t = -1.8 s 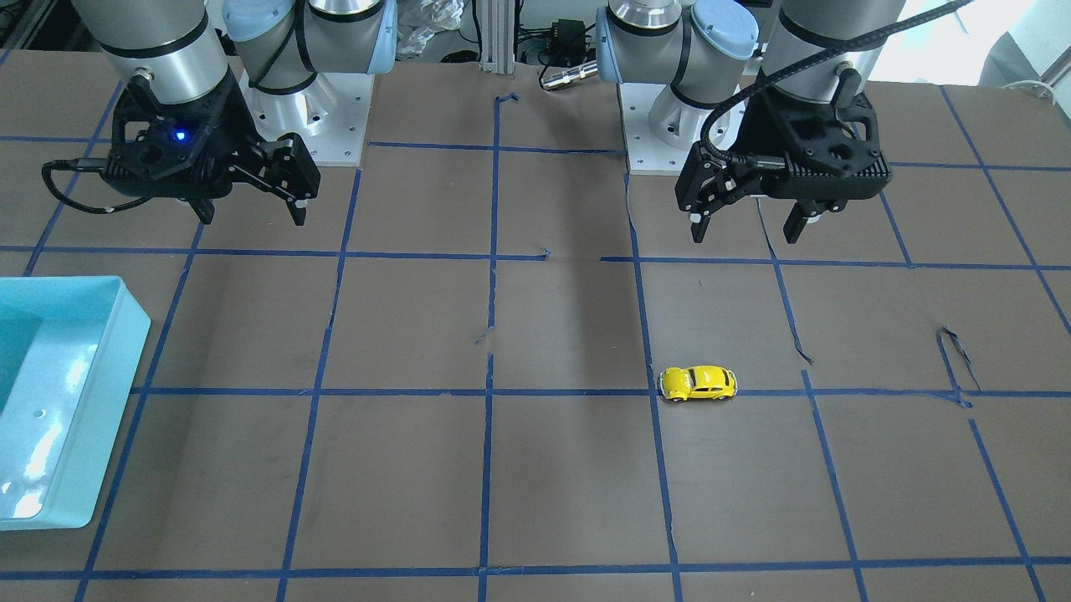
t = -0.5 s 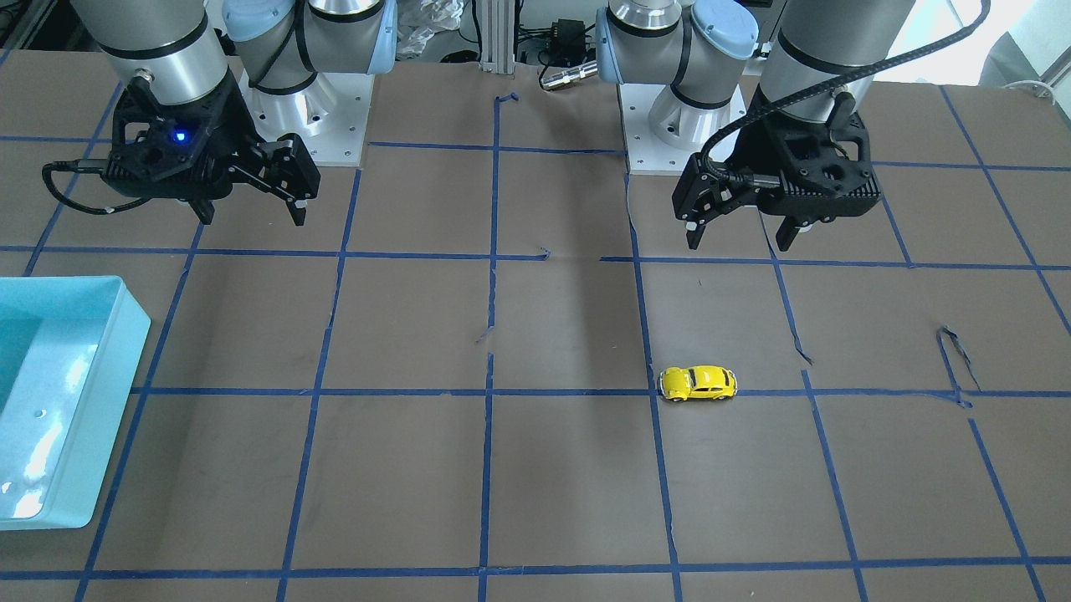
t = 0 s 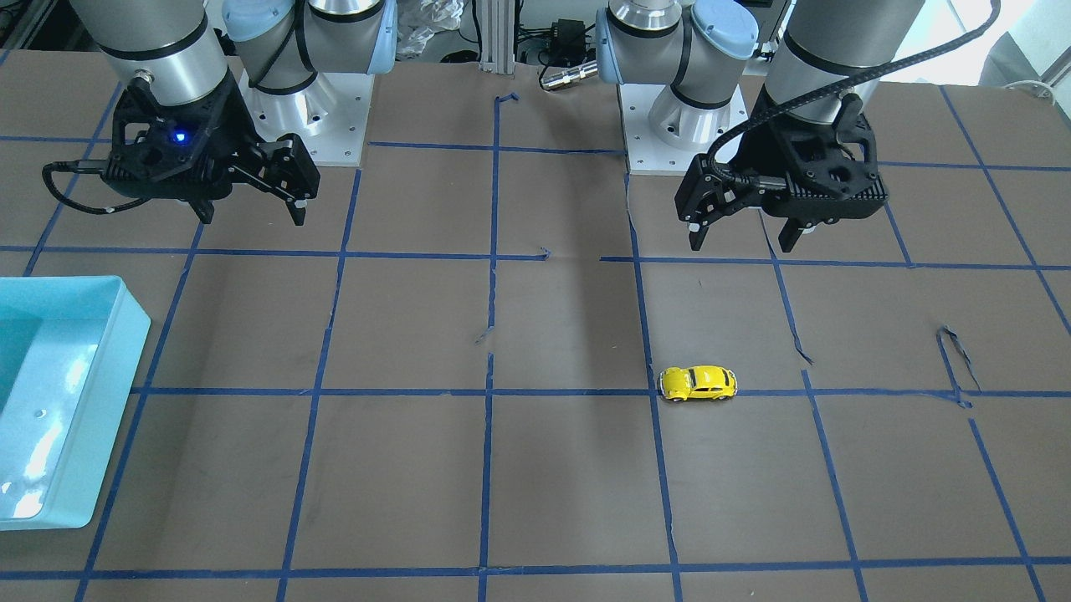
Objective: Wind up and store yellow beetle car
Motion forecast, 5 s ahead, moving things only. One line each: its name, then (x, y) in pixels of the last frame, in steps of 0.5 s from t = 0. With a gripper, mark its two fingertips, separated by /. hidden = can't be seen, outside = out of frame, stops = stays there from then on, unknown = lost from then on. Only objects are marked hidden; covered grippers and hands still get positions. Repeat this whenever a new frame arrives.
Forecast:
robot's left gripper: (778, 247)/(696, 245) (772, 246)/(691, 243) (773, 247)/(692, 243) (781, 248)/(699, 243) (783, 244)/(700, 239) (786, 245)/(703, 237) (782, 263)/(706, 230) (734, 315)/(695, 260) (709, 367)/(701, 308) (707, 392)/(707, 336) (701, 401)/(696, 346)

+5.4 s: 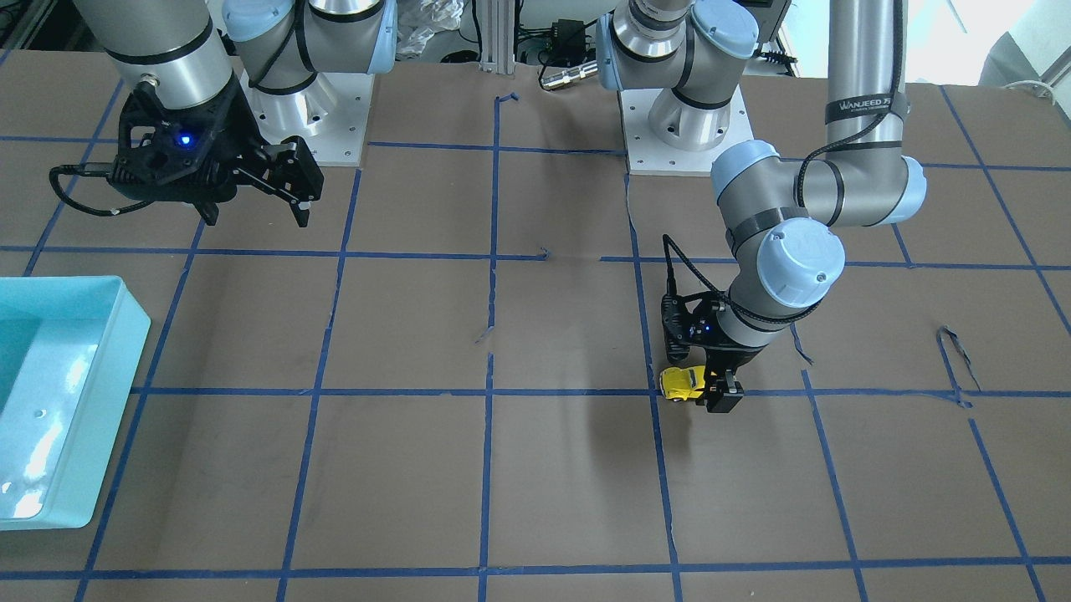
yellow beetle toy car: (698, 383) (698, 383) (698, 383) (698, 383) (698, 383) (715, 383) (751, 384) (781, 385) (790, 385) (769, 388) (610, 392)
robot's left gripper: (701, 400)/(692, 345) (706, 407)/(695, 354) (706, 406)/(696, 359) (701, 398)/(692, 358) (702, 397)/(693, 363) (721, 396)/(714, 370) (751, 398)/(743, 372) (783, 398)/(775, 372) (799, 397)/(791, 371) (808, 404)/(792, 358) (811, 404)/(793, 356)
robot's right gripper: (302, 220)/(219, 219) (303, 220)/(220, 219) (303, 220)/(220, 219) (303, 220)/(220, 219) (303, 220)/(220, 219) (303, 220)/(220, 219) (304, 220)/(221, 220) (303, 221)/(220, 220) (307, 231)/(226, 231) (307, 239)/(226, 239) (307, 247)/(226, 247)

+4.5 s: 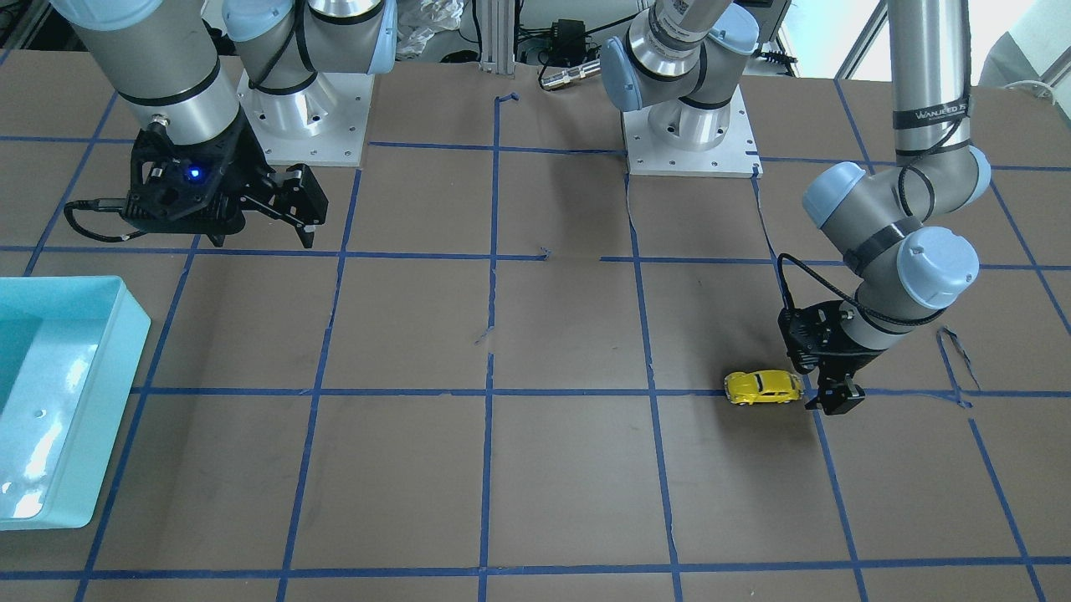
yellow beetle toy car: (763, 388) (600, 392) (436, 396) (268, 401) (172, 403) stops
robot's left gripper: (809, 405)/(791, 357) (811, 404)/(793, 356) (782, 385)/(758, 334) (737, 337)/(691, 289) (745, 253)/(671, 224) (760, 188)/(678, 178) (778, 195)/(693, 187) (783, 206)/(697, 197) (783, 217)/(697, 206) (793, 228)/(707, 218) (824, 233)/(732, 227)
robot's right gripper: (307, 240)/(226, 239) (307, 248)/(226, 248) (308, 259)/(227, 260) (304, 269)/(222, 269) (270, 281)/(187, 288) (208, 317)/(126, 353) (185, 349)/(126, 404) (190, 372)/(147, 427) (190, 374)/(151, 428) (186, 384)/(160, 421) (194, 386)/(175, 414)

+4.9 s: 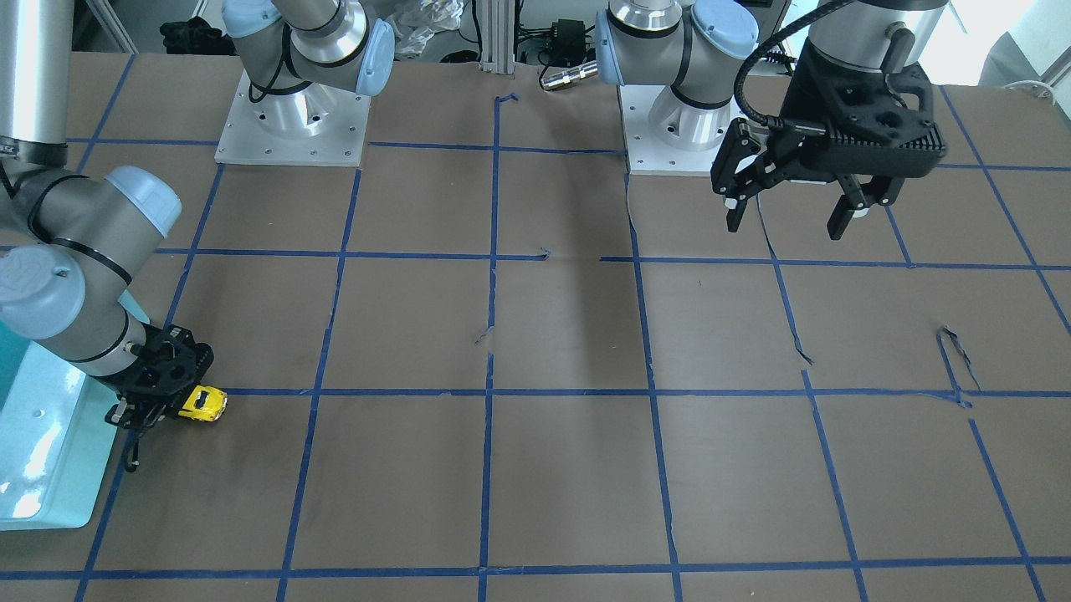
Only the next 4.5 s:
yellow beetle toy car: (187, 400) (105, 400) (29, 400) (33, 399) stops
robot's left gripper: (823, 232)/(732, 225) (816, 243)/(724, 236) (814, 247)/(723, 241) (818, 248)/(727, 242) (820, 247)/(728, 242) (820, 247)/(729, 242) (822, 249)/(732, 244) (824, 249)/(734, 245) (825, 249)/(735, 245) (838, 251)/(749, 248)
robot's right gripper: (193, 387)/(174, 414) (169, 391)/(148, 423) (25, 380)/outside (6, 374)/outside (32, 370)/(12, 401) (37, 378)/(8, 420) (4, 364)/outside (58, 324)/outside (164, 297)/(73, 296) (255, 259)/(176, 241)

